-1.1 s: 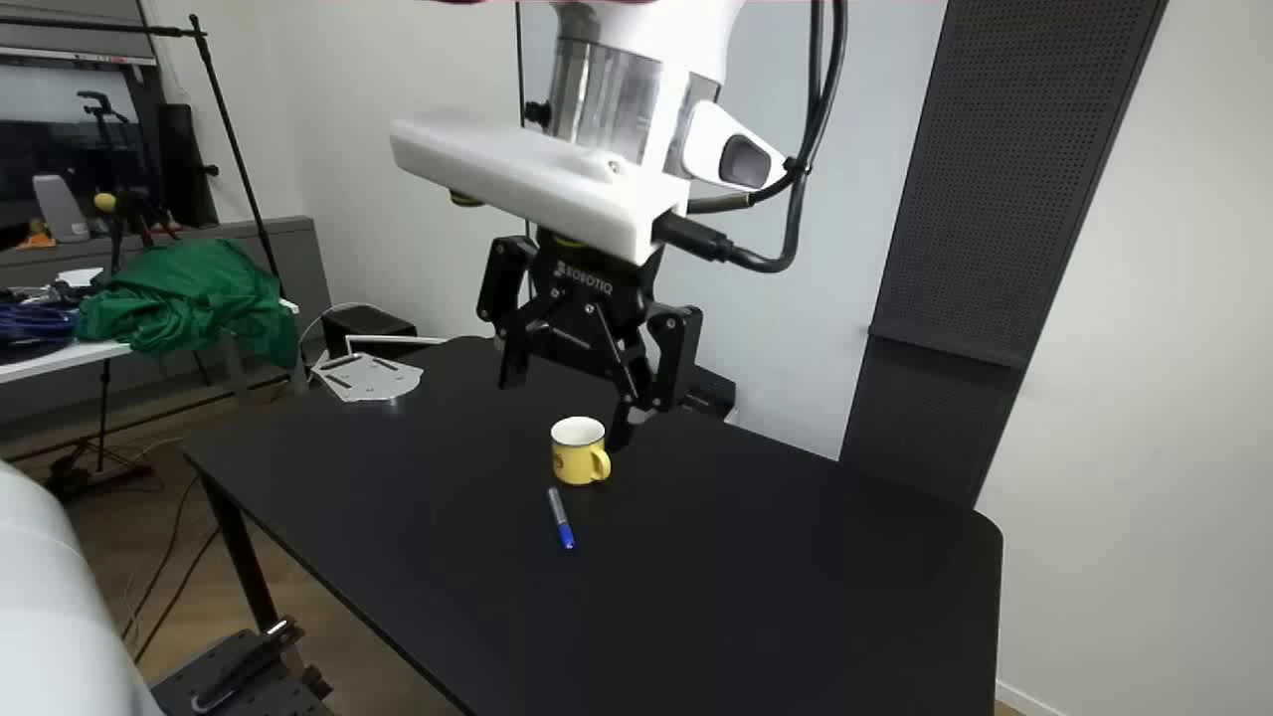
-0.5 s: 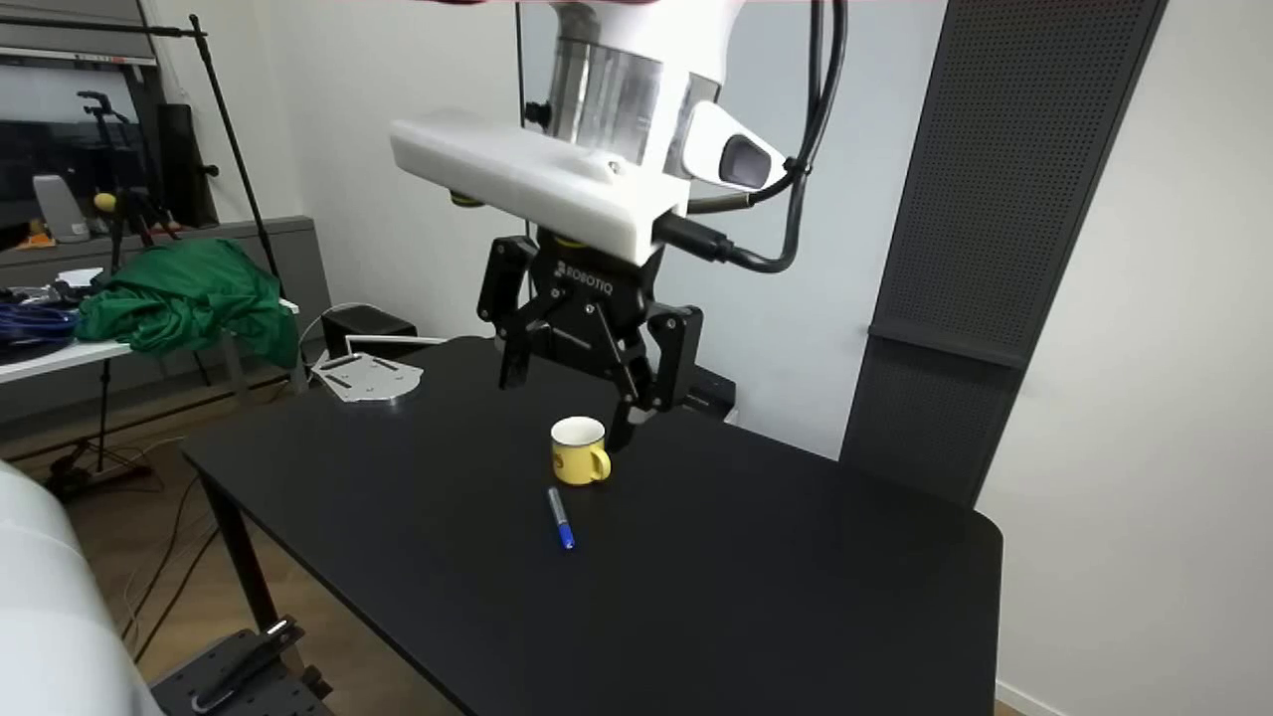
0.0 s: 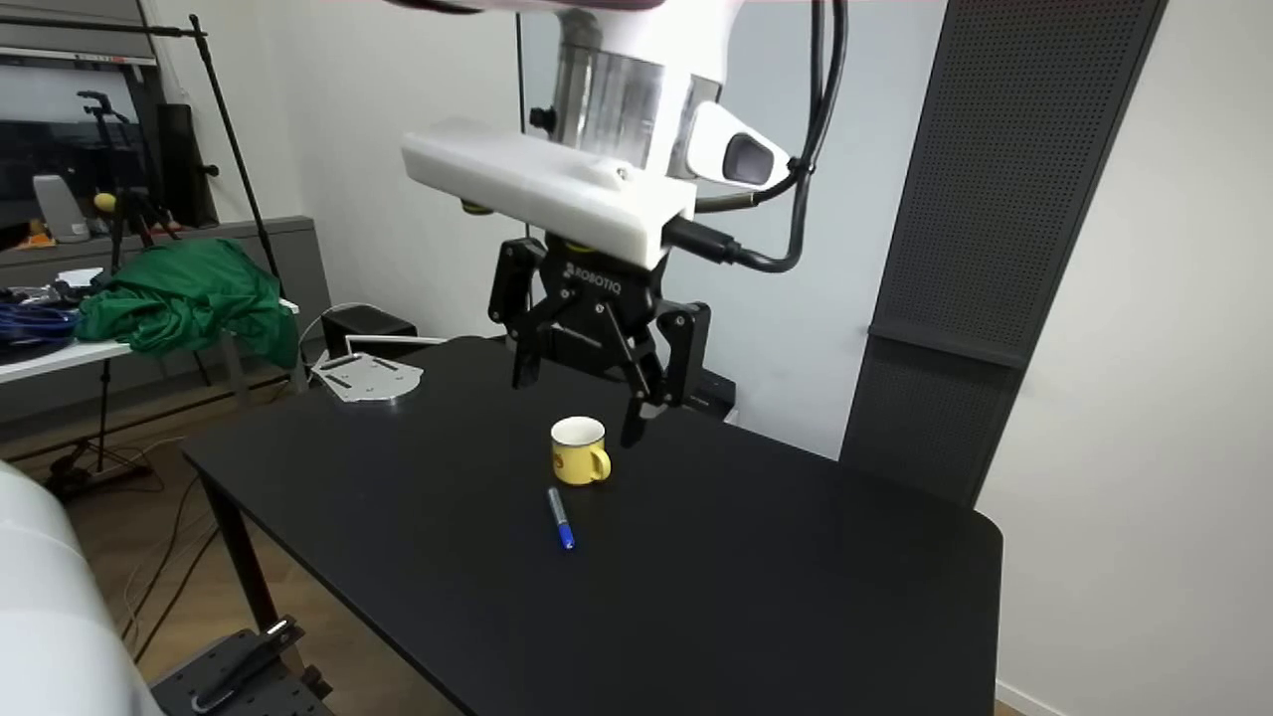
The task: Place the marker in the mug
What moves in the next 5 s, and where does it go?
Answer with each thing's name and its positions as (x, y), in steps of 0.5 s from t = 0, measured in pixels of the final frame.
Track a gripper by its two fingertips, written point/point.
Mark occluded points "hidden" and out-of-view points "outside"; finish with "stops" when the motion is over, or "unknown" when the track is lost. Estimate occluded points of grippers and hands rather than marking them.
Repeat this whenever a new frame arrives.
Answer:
gripper: (630, 436)/(532, 386) (651, 419)/(561, 404) (591, 427)/(513, 430) (591, 426)/(516, 431) (578, 440)/(512, 448) (569, 471)/(509, 478) (594, 494)/(537, 507) (597, 509)/(547, 524) (584, 517)/(562, 524) stops

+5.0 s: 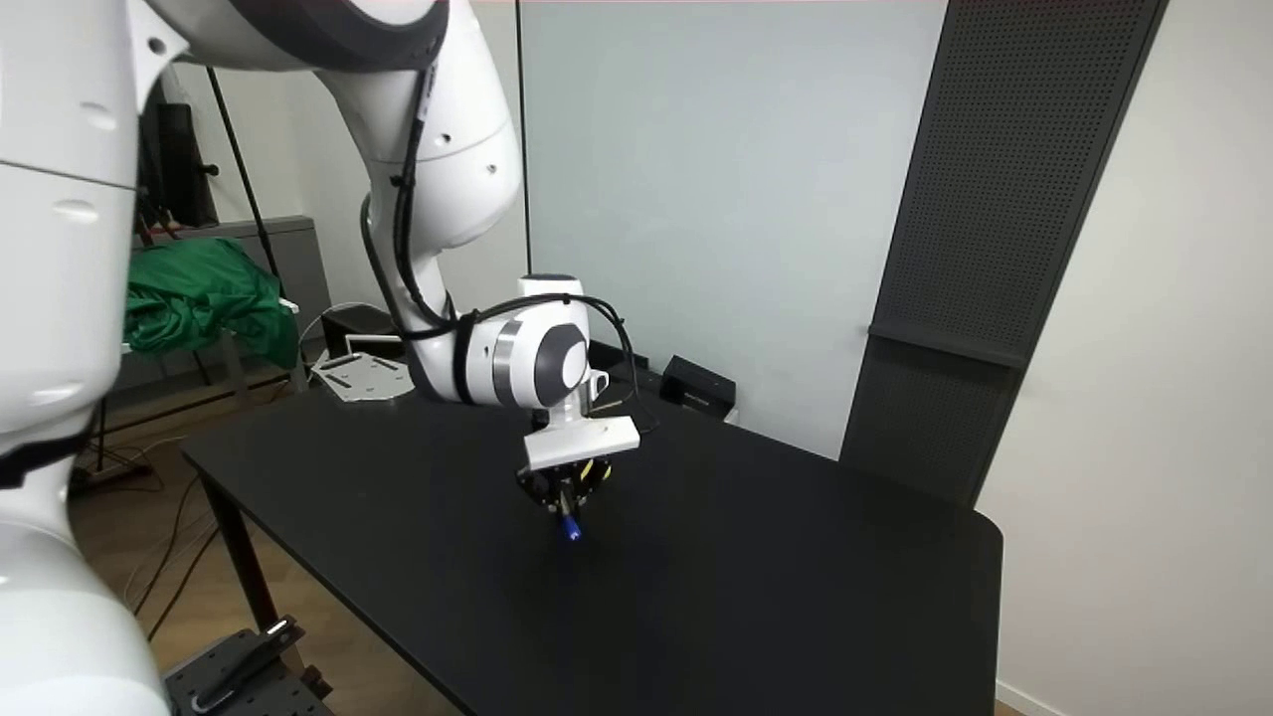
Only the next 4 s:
blue-capped marker: (567, 511) (574, 452) (585, 414) (587, 414) (587, 414) (586, 412) (584, 416) (582, 434) (581, 450)
gripper: (574, 515)/(562, 518) (582, 457)/(568, 460) (594, 416)/(581, 418) (596, 419)/(583, 421) (596, 426)/(583, 429) (590, 414)/(578, 416) (593, 419)/(581, 421) (589, 422)/(575, 424) (596, 409)/(555, 416)

